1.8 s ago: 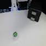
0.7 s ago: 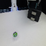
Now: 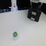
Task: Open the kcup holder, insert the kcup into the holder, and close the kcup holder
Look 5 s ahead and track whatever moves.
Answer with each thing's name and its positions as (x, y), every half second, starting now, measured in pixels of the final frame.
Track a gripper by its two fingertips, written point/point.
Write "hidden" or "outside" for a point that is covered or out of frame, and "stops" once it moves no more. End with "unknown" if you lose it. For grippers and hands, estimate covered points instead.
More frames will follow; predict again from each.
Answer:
black k-cup holder drawer with silver handle: (35, 12) (35, 12) (35, 12) (35, 12) (35, 12) (35, 12) (34, 13) (34, 14) (34, 16) (33, 17) (33, 18)
robot gripper with teal finger pads: (31, 8)/(38, 10) (32, 10)/(38, 12) (32, 12)/(38, 14) (32, 13)/(37, 15) (31, 14)/(37, 16) (31, 14)/(36, 16) (31, 15)/(35, 17) (30, 17)/(35, 19) (30, 19)/(35, 22) (28, 22)/(34, 25) (27, 23)/(34, 27)

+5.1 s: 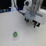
white k-cup with green lid: (15, 36) (15, 36) (15, 36) hidden hidden hidden hidden (15, 36) (15, 36) (17, 34) (22, 25)
robot gripper with teal finger pads: (27, 23)/(34, 28) (23, 24)/(30, 30) (18, 26)/(23, 34) (15, 29)/(17, 38) (13, 32)/(14, 42) (14, 32)/(15, 42) (15, 32)/(16, 42) (15, 33)/(16, 40) (15, 34)/(16, 39) (16, 31)/(18, 36) (20, 22)/(23, 28)

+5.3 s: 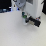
white k-cup with green lid: (25, 20) (29, 16) (34, 12) (37, 9) (37, 9) (36, 10) (35, 11) (34, 13) (34, 14) (34, 14) (34, 15)
robot gripper with teal finger pads: (23, 17)/(26, 23) (27, 14)/(31, 18) (31, 11)/(36, 13) (35, 8)/(40, 10) (35, 8)/(40, 10) (34, 9)/(38, 11) (33, 10)/(37, 12) (32, 12)/(37, 13) (32, 13)/(36, 15) (32, 14)/(36, 16) (31, 14)/(38, 15)

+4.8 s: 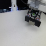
black k-cup holder drawer with silver handle: (33, 18) (33, 18) (33, 18) (33, 18) (33, 18) (33, 18) (33, 17) (34, 17) (34, 15) (34, 14) (35, 13)
robot gripper with teal finger pads: (31, 14)/(37, 16) (32, 13)/(39, 15) (31, 12)/(39, 14) (29, 15)/(38, 17) (28, 19)/(37, 23) (28, 22)/(37, 25) (29, 23)/(37, 24) (30, 23)/(37, 23) (31, 22)/(37, 21) (32, 19)/(38, 18) (33, 16)/(38, 15)

